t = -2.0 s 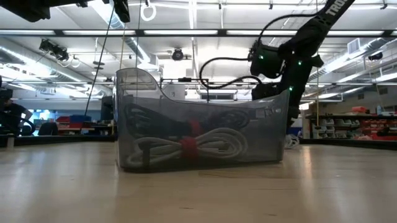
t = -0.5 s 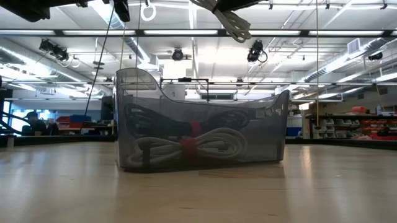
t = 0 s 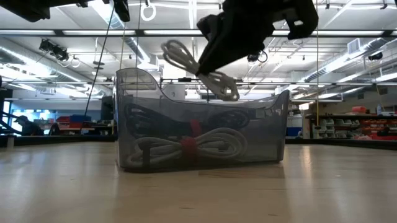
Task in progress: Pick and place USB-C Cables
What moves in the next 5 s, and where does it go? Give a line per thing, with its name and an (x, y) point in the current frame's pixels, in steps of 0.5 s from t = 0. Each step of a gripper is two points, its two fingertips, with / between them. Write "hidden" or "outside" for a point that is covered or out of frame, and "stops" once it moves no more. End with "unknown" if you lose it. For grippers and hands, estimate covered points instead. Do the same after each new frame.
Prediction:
white coiled cable with black strap: (200, 71) (205, 83) (209, 89) (209, 104) (209, 120) (210, 131) stops
robot's left gripper: outside outside outside outside outside outside outside outside outside outside (163, 25)/(163, 25)
robot's right gripper: (203, 69)/(202, 69) (211, 84)/(210, 84) (215, 88)/(214, 88) (220, 90)/(212, 90) (217, 85)/(204, 85) (190, 40)/(187, 42) (203, 79)/(203, 78) (246, 92)/(244, 93) (255, 50)/(255, 55) (255, 62)/(255, 69) (258, 60)/(256, 67)

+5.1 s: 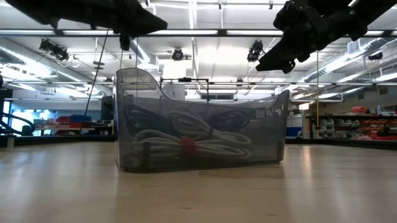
robot's left gripper: (167, 25)/(167, 25) (188, 50)/(191, 46) (184, 80)/(191, 78) (184, 92)/(191, 91) (186, 107)/(193, 107) (186, 110)/(193, 109) (188, 121)/(196, 121) (189, 127)/(196, 127) (188, 132)/(202, 133) (193, 131)/(207, 131) (192, 132)/(206, 132)
robot's right gripper: (259, 62)/(257, 68) (275, 68)/(272, 74) (288, 50)/(284, 57) (288, 51)/(283, 59) (284, 46)/(279, 54) (278, 48)/(274, 56) (283, 42)/(277, 52) stops

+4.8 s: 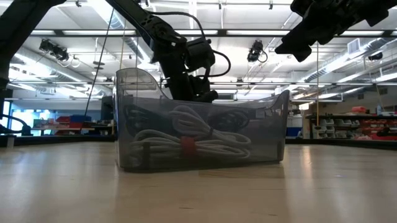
black coiled cable: hidden hidden hidden hidden hidden hidden (209, 96) (208, 62) (206, 47) (211, 60) (222, 103)
robot's left gripper: (192, 131)/(206, 132) (194, 132)/(208, 133) (189, 141)/(203, 144) (199, 138)/(207, 140) (202, 139)/(203, 140) (203, 137)/(205, 138) (207, 98)/(209, 98) (211, 63)/(214, 60) (206, 45)/(209, 41) (221, 69)/(225, 64) (209, 102)/(216, 97)
robot's right gripper: (282, 41)/(276, 50) (282, 41)/(276, 50) (282, 41)/(276, 50) (281, 40)/(276, 50) (280, 38)/(275, 48) (281, 39)/(275, 49) (282, 44)/(276, 53) (282, 49)/(276, 58) (283, 53)/(277, 61) stops

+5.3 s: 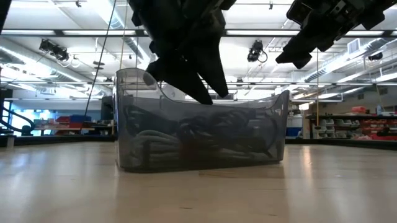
robot's left gripper: (211, 105)/(225, 96) (239, 59)/(252, 42) (255, 15)/(263, 3) (265, 7)/outside (253, 37)/(257, 29) (228, 30)/(231, 23) (214, 23)/(216, 14) (201, 31)/(202, 22) (194, 28)/(195, 18) (170, 34)/(170, 24) (148, 37)/(146, 27)
robot's right gripper: (283, 50)/(277, 60) (281, 48)/(276, 58) (276, 31)/(271, 40) (295, 8)/(285, 19) (283, 39)/(276, 47) (273, 41)/(268, 49) (263, 40)/(258, 47) (250, 41)/(247, 48) (278, 29)/(273, 38) (292, 24)/(286, 33) (311, 25)/(304, 35)

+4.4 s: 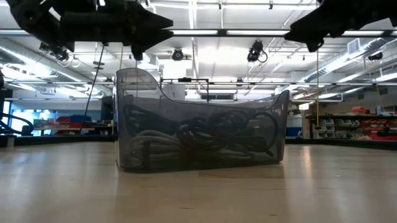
white coiled cable with black strap: (210, 136) (210, 136) (210, 136) (210, 136) (210, 136) (210, 136) (210, 136) (208, 137) (200, 138) (196, 138) (200, 138)
black coiled cable: (227, 132) (227, 132) (227, 132) (227, 132) (227, 132) (227, 132) (227, 132) (225, 132) (217, 131) (209, 132) (211, 132)
translucent grey plastic bin: (201, 128) (201, 128) (201, 128) (201, 128) (201, 128) (201, 128) (201, 128) (199, 128) (190, 128) (187, 129) (192, 130)
white coiled cable with red strap: (187, 149) (187, 149) (187, 149) (187, 149) (187, 149) (187, 149) (187, 149) (186, 149) (178, 148) (177, 146) (182, 144)
robot's left gripper: (174, 33)/(173, 23) (153, 36)/(151, 26) (137, 53)/(135, 44) (142, 27)/(136, 15) (136, 29)/(134, 10) (155, 64)/(158, 54) (165, 96)/(169, 91) (166, 115)/(169, 112) (172, 127)/(174, 129) (192, 121)/(196, 123) (197, 122)/(202, 124)
robot's right gripper: (290, 29)/(284, 37) (308, 26)/(301, 36) (319, 39)/(313, 48) (318, 33)/(310, 44) (290, 52)/(285, 59) (279, 57)/(272, 59) (296, 41)/(288, 45) (298, 43)/(290, 47) stops

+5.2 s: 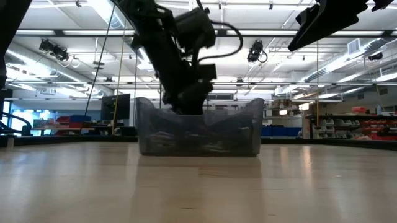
white coiled cable with black strap: (207, 139) (219, 138) (220, 138) (220, 138) (220, 138) (217, 138) (216, 137) (219, 137) stops
black coiled cable: (217, 132) (230, 130) (231, 129) (230, 128) (229, 127) (226, 127) (225, 126) (228, 126) (229, 128) stops
translucent grey plastic bin: (199, 131) (213, 130) (214, 129) (214, 129) (215, 129) (212, 129) (211, 129) (214, 128) stops
white coiled cable with red strap: (189, 144) (202, 144) (204, 143) (204, 143) (204, 142) (202, 142) (200, 142) (203, 141) stops
black coiled cable with red strap: (196, 129) (204, 129) (206, 129) (207, 129) (207, 129) (205, 129) (204, 129) (207, 128) stops
robot's left gripper: (200, 129)/(205, 131) (207, 129)/(208, 130) (209, 129)/(209, 129) (210, 128)/(210, 128) (214, 126)/(214, 126) (213, 126)/(213, 126) (213, 126)/(213, 126) (217, 123)/(217, 123) stops

